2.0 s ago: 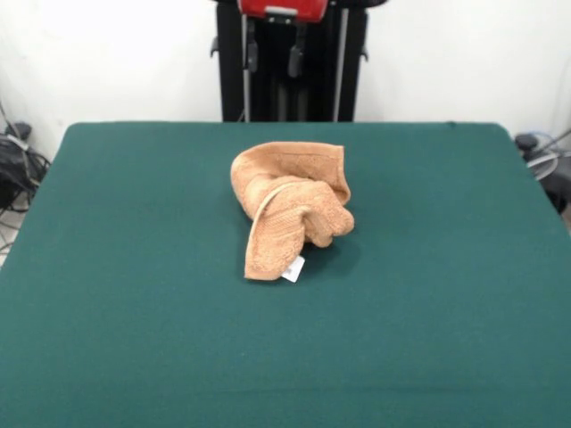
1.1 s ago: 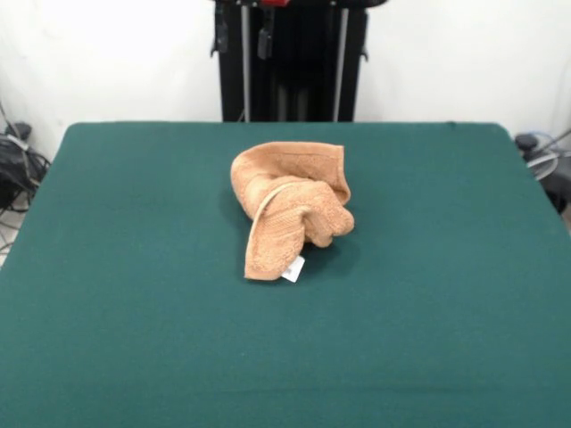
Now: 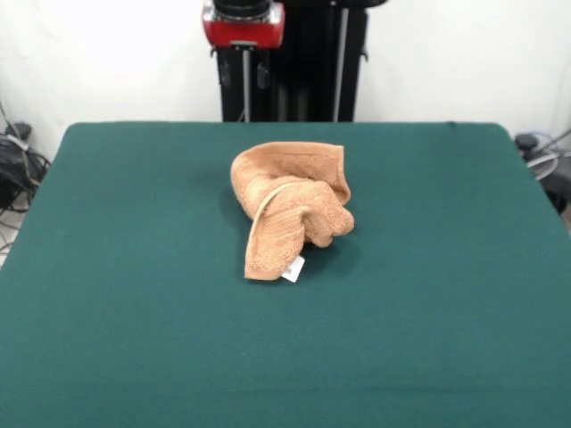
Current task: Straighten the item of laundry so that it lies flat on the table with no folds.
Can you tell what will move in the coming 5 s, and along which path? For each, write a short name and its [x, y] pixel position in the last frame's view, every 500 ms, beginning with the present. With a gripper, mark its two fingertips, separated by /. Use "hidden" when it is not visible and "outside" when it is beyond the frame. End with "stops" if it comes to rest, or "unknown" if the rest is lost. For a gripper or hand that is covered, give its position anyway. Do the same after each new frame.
gripper: [261, 84]/[233, 84] [270, 95]/[243, 96] [275, 110]/[248, 112] [280, 145]/[252, 148] [285, 154]/[258, 160] [295, 156]/[267, 163] [296, 154]/[267, 161] [296, 154]/[268, 162] [307, 150]/[279, 159] [314, 139]/[287, 148] [307, 136]/[279, 144]

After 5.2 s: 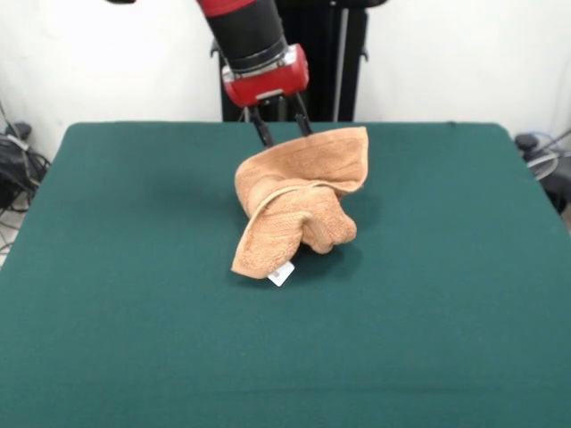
gripper: [307, 132]/[279, 141] [316, 127]/[289, 137] [357, 116]/[332, 129] [378, 101]/[357, 120] [377, 104]/[357, 124] [359, 107]/[338, 126] [347, 104]/[324, 123] [345, 101]/[322, 119] [349, 108]/[327, 126] [356, 121]/[337, 140] [361, 123]/[343, 142]

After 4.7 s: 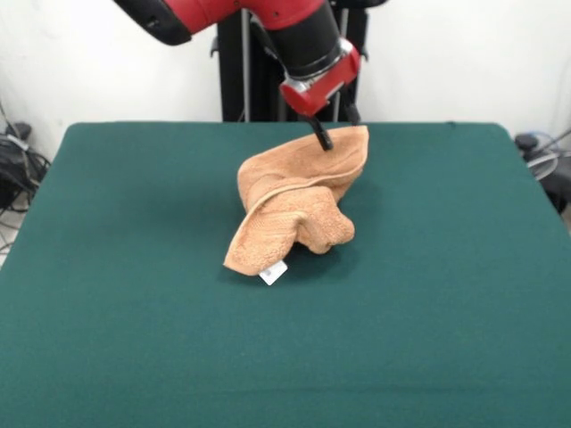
gripper: [357, 122]/[338, 140] [361, 124]/[343, 142] [358, 125]/[340, 144] [361, 125]/[343, 144] [356, 127]/[339, 146] [352, 122]/[335, 140] [333, 131]/[315, 148] [320, 157]/[300, 170] [304, 167]/[280, 178] [284, 168]/[257, 176] [274, 169]/[245, 175]

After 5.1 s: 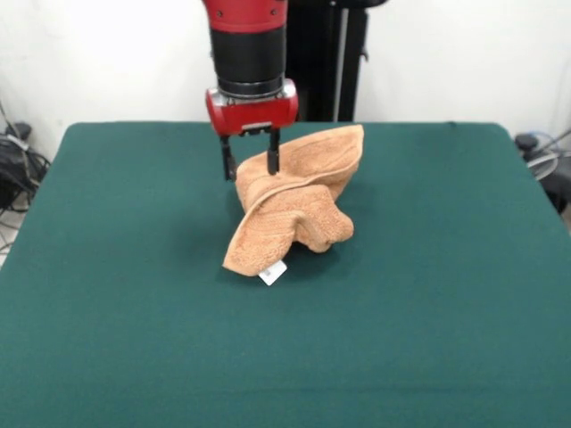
gripper: [273, 171]/[242, 177] [259, 186]/[227, 190] [247, 196]/[216, 198] [252, 208]/[223, 210] [251, 211]/[222, 212] [250, 212]/[221, 212] [237, 211]/[208, 211] [218, 204]/[188, 202] [212, 208]/[182, 206] [237, 221]/[209, 220] [262, 230]/[235, 231]

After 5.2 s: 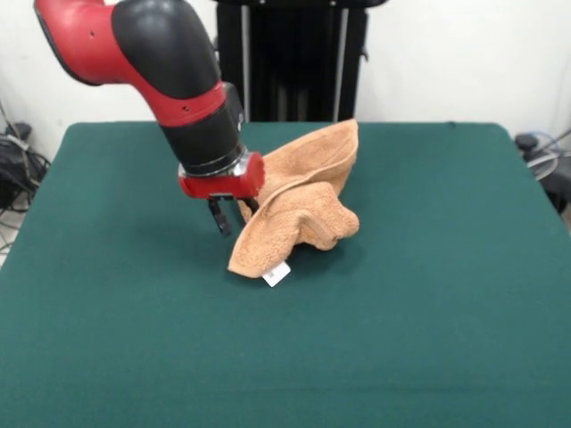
gripper: [261, 231]/[235, 232] [258, 221]/[230, 222] [246, 202]/[218, 203] [256, 204]/[228, 206] [274, 217]/[246, 219] [277, 222]/[249, 224] [276, 211]/[247, 214] [281, 205]/[251, 209] [280, 209]/[250, 212] [278, 215]/[249, 218] [277, 226]/[251, 229]

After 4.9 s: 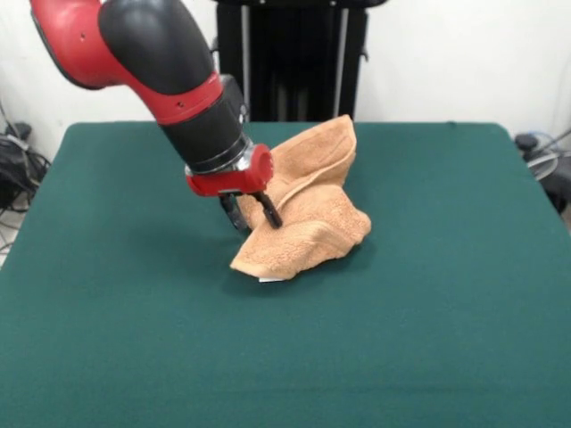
orange towel: [300, 199] [303, 199] [309, 200] [313, 202] stops
gripper: [275, 224]/[249, 226] [282, 231]/[257, 234] [295, 232]/[268, 237] [308, 242]/[281, 248] [313, 253]/[285, 259] [314, 258]/[285, 265] [312, 256]/[282, 263] [318, 263]/[287, 270] [310, 275]/[310, 275] [313, 276]/[313, 276] [309, 270]/[309, 270]

